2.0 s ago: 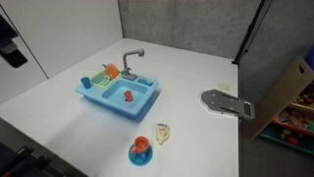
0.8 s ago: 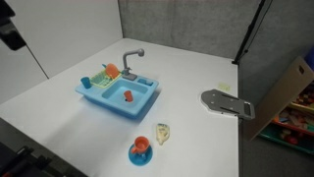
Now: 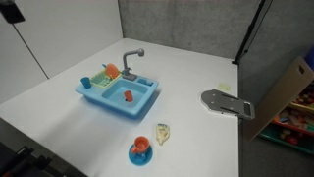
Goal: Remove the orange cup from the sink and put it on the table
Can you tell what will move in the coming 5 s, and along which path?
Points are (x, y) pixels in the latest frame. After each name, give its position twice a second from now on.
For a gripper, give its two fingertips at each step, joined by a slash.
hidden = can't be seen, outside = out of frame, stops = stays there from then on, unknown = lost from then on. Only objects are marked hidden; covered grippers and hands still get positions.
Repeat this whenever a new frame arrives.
gripper: (14, 25)/outside (41, 36)/(17, 31) (68, 50)/(47, 44) (80, 50)/(62, 43) (89, 49)/(75, 42) (92, 51)/(79, 45) (95, 53)/(82, 47) (104, 56)/(91, 50) (113, 62)/(101, 55) (123, 69)/(110, 64) (129, 75)/(117, 71)

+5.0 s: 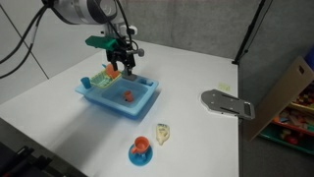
small orange cup: (129, 96) (129, 96) (129, 96) (129, 96) (129, 96) (129, 96) (129, 96) (129, 95) (130, 91) (132, 87) (138, 88)
gripper: (129, 75)/(117, 71) (132, 78)/(119, 74) (132, 80)/(119, 76) (136, 85)/(122, 81) (135, 88)/(121, 84) (135, 91)/(121, 87) (134, 95)/(121, 91) (132, 96)/(124, 94) (134, 93)/(128, 92) (135, 86)/(129, 84) (141, 87)/(135, 85)

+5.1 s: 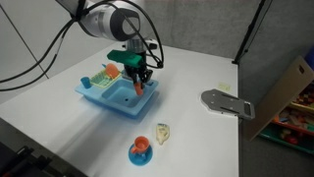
small orange cup: (138, 88) (146, 94) (152, 97) (152, 98) (156, 100) (163, 105) (168, 109) (172, 113) stops
gripper: (142, 88)/(136, 86) (150, 94)/(144, 91) (155, 97)/(150, 93) (155, 98)/(149, 93) (160, 101)/(155, 95) (166, 107)/(162, 101) (171, 111)/(168, 105) (175, 115)/(172, 109) (175, 116)/(172, 110) (174, 117)/(171, 110) (175, 118)/(170, 108)

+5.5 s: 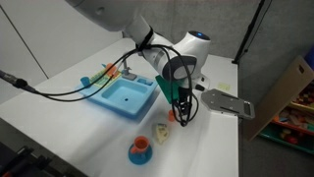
gripper: (180, 115)/(172, 102) (176, 106)/(165, 95) (169, 104)/(156, 95) (162, 101)/(147, 93) (151, 84)/(132, 78) (140, 69)/(120, 63) (138, 71)/(118, 65) (132, 59)/(112, 54) (116, 43)/(94, 38) (94, 30)/(70, 24) (74, 12)/(46, 7)

